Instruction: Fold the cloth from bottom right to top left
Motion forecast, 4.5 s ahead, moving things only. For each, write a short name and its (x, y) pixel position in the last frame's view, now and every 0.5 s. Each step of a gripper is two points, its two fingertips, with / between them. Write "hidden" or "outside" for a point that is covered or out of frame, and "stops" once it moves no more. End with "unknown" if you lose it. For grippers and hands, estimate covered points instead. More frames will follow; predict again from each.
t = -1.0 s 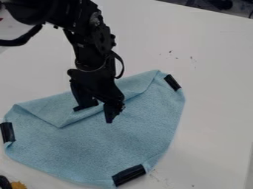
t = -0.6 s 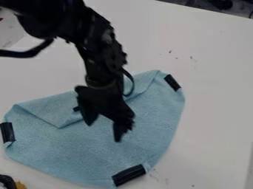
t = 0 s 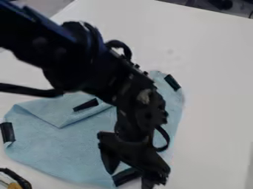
light blue cloth with black taped corners: (96, 129) (96, 130) (96, 130) (96, 130) (95, 119) (95, 112) (94, 108) (94, 106) (93, 99) (93, 99)
black robot gripper: (111, 174)/(146, 188) (115, 182)/(146, 188) (121, 184)/(137, 188) (123, 175)/(130, 176) (109, 129)/(115, 130) (98, 104)/(103, 104) (94, 99)/(100, 99) (83, 81)/(96, 92) (75, 66)/(91, 80) (83, 69)/(100, 81)

